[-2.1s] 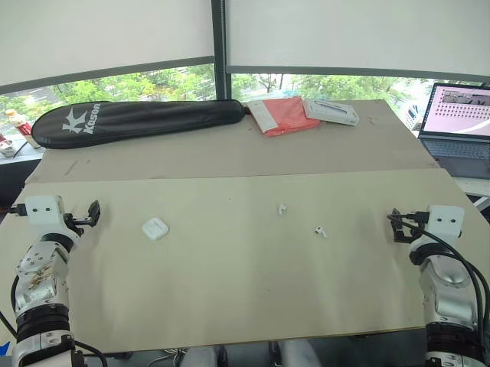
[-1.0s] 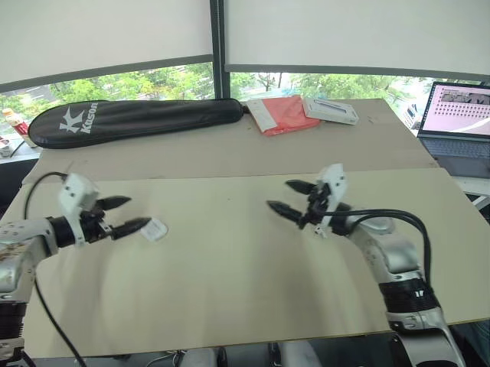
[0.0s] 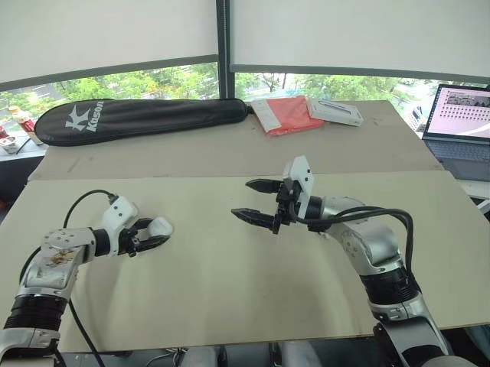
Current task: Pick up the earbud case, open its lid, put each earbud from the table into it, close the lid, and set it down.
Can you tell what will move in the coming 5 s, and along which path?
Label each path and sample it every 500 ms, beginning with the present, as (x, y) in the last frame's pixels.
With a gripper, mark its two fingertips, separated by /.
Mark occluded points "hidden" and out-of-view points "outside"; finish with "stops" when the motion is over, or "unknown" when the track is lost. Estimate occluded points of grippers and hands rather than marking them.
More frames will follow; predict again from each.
white earbud case: (161, 228) (220, 180) (225, 178) (230, 175) (235, 175) (240, 175) (240, 177) (231, 182) (234, 178) (228, 171) (228, 177)
left gripper: (170, 237)/(155, 220) (225, 194)/(224, 165) (227, 193)/(228, 163) (229, 191)/(233, 160) (230, 189)/(232, 161) (230, 186)/(230, 162) (231, 186)/(229, 165) (232, 190)/(232, 171) (234, 184)/(230, 173) (230, 179)/(224, 168) (231, 186)/(225, 176)
right gripper: (230, 211)/(245, 183) (228, 182)/(243, 175) (224, 183)/(239, 175) (219, 184)/(234, 175) (224, 184)/(238, 174) (231, 184)/(244, 173) (234, 186)/(245, 173) (230, 190)/(238, 175) (239, 192)/(247, 171) (242, 173)/(264, 149) (241, 157)/(266, 141)

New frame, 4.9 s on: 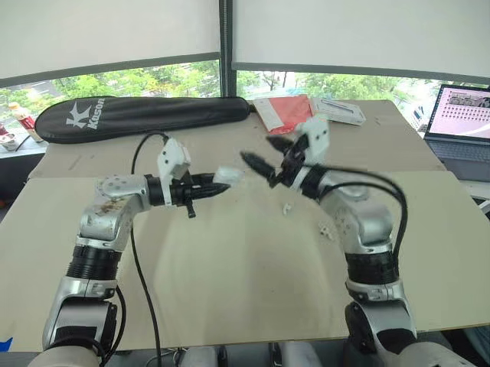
white earbud case: (228, 177) (230, 180) (232, 177) (222, 164) (206, 151) (199, 148) (197, 147) (197, 156) (196, 164) stops
white earbud: (286, 209) (286, 209) (286, 209) (286, 209) (286, 209) (285, 209) (290, 205) (339, 205) (408, 272) (413, 276) (417, 280)
left gripper: (230, 186)/(224, 175) (233, 188)/(226, 177) (234, 190)/(227, 179) (226, 176)/(217, 166) (214, 162)/(203, 156) (208, 158)/(196, 153) (206, 157)/(194, 152) (206, 165)/(194, 161) (206, 173)/(194, 169) stops
right gripper: (240, 153)/(266, 138) (244, 173)/(266, 155) (237, 161)/(261, 148) (258, 168)/(283, 161) (271, 197)/(291, 191) (276, 207)/(288, 202) (285, 205)/(292, 200) (334, 208)/(340, 202) (401, 276)/(405, 267) (405, 282)/(408, 266) (413, 289)/(415, 269)

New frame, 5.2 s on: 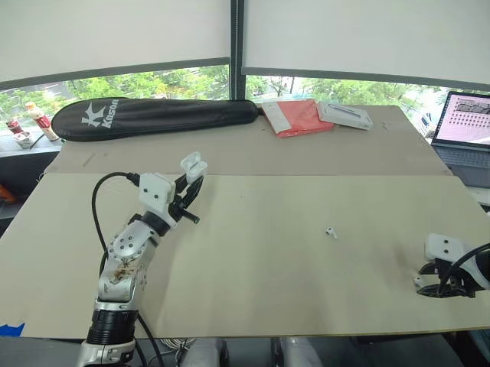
white earbud case: (194, 167) (194, 167) (194, 168) (194, 168) (196, 170) (219, 156) (221, 164) (224, 172) (231, 182) (238, 186) (245, 200)
white earbud: (418, 281) (413, 278) (412, 276) (411, 274) (479, 290) (485, 314) hidden hidden (482, 305) stops
left gripper: (204, 176)/(191, 172) (203, 177)/(191, 173) (203, 177)/(192, 173) (204, 177)/(192, 173) (205, 179)/(193, 175) (227, 165)/(216, 161) (230, 173)/(218, 169) (233, 182)/(221, 177) (239, 191)/(228, 186) (245, 196)/(233, 191) (251, 209)/(240, 204)
right gripper: (416, 291)/(419, 272) (410, 287)/(415, 269) (407, 284)/(411, 267) (403, 282)/(407, 265) (395, 269)/(400, 265) (269, 143)/(276, 141) (313, 159)/(320, 157) (356, 180)/(363, 177) (377, 205)/(382, 202) (402, 225)/(405, 214) outside

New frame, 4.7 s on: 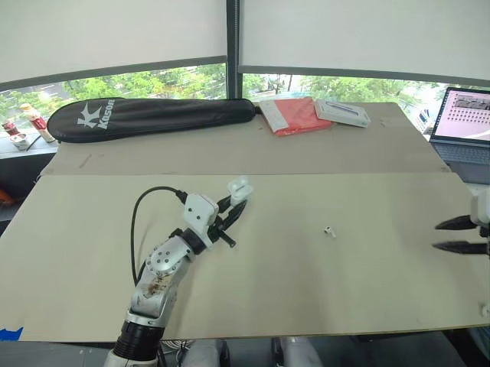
white earbud case: (240, 190) (247, 206) (246, 206) (246, 206) (245, 207) (245, 208) (245, 206) (243, 209) (245, 210) (252, 170) (254, 150)
white earbud: (485, 310) (485, 305) (485, 305) (484, 305) (483, 304) (481, 303) (479, 302) (472, 300) (415, 233) (292, 144) (258, 124)
left gripper: (247, 200)/(236, 195) (254, 216)/(243, 210) (253, 215)/(242, 210) (253, 215)/(241, 210) (252, 216)/(241, 211) (252, 216)/(240, 211) (252, 216)/(240, 210) (250, 219)/(238, 213) (252, 219)/(240, 214) (260, 180)/(249, 175) (264, 159)/(251, 155)
right gripper: (432, 245)/(434, 228) outside outside (471, 290)/(476, 287) (470, 292)/(475, 289) (469, 292)/(474, 289) (465, 288)/(470, 285) (467, 294)/(472, 291) (410, 232)/(417, 229) (287, 144)/(295, 140) (251, 122)/(260, 119)

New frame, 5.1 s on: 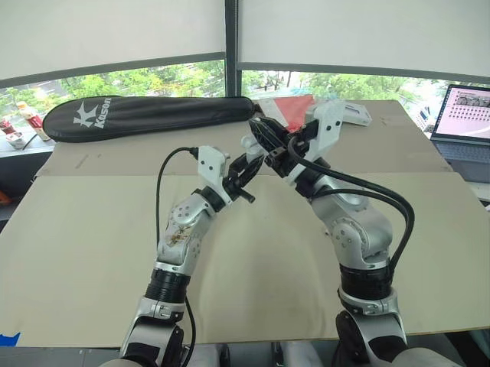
white earbud case: (254, 147) (256, 144) (256, 143) (256, 143) (247, 144) (227, 163) (225, 163) (224, 165) (225, 169) (223, 176) (225, 179)
white earbud: (255, 124) (252, 135) (252, 140) (253, 144) (245, 148) (224, 166) (222, 167) (221, 169) (222, 173) (221, 179) (222, 183)
white earbud: (329, 232) hidden hidden hidden (328, 232) (326, 230) (329, 231) (330, 230) (392, 258) (442, 281) (454, 286)
left gripper: (264, 155)/(251, 151) (265, 154)/(253, 149) (265, 155)/(253, 150) (266, 155)/(253, 150) (256, 155)/(243, 151) (234, 173)/(222, 167) (233, 173)/(221, 169) (233, 176)/(220, 171) (233, 179)/(221, 175) (232, 185)/(220, 181) (234, 188)/(221, 185)
right gripper: (249, 121)/(257, 119) (248, 131)/(256, 129) (248, 136)/(256, 134) (247, 138)/(260, 137) (306, 99)/(314, 101) (329, 225)/(341, 214) (322, 234)/(332, 223) (322, 232)/(330, 226) (386, 262)/(391, 254) (437, 286)/(440, 276) (449, 297)/(449, 277)

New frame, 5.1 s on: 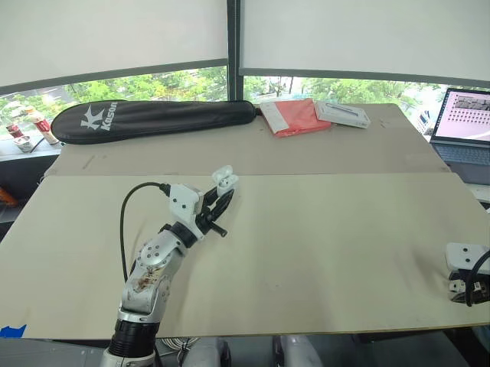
white earbud case: (225, 180) (224, 182) (223, 182) (222, 182) (222, 182) (228, 179) (234, 177) (255, 166) (259, 165) (263, 171) (269, 183)
white earbud: (223, 183) (222, 186) (221, 186) (220, 186) (219, 185) (226, 183) (232, 181) (253, 169) (257, 168) (260, 173) (264, 184)
white earbud: (455, 287) (447, 290) (444, 289) (440, 288) (430, 279) (377, 232) (325, 186) (271, 148) (270, 157) (271, 167) (276, 182)
left gripper: (234, 189)/(221, 185) (234, 191)/(221, 187) (233, 191)/(220, 187) (232, 191)/(219, 187) (231, 191)/(219, 187) (237, 189)/(225, 185) (243, 188)/(230, 183) (263, 177)/(250, 172) (267, 177)/(254, 171) (270, 184)/(258, 176) (273, 197)/(262, 187)
right gripper: (450, 299)/(449, 277) (448, 291)/(451, 281) (445, 291)/(445, 278) (442, 292)/(438, 276) (427, 285)/(425, 269) (374, 238)/(376, 226) (320, 190)/(326, 183) (264, 150)/(274, 145) (265, 157)/(275, 152) (270, 165)/(280, 161) (286, 176)/(296, 174)

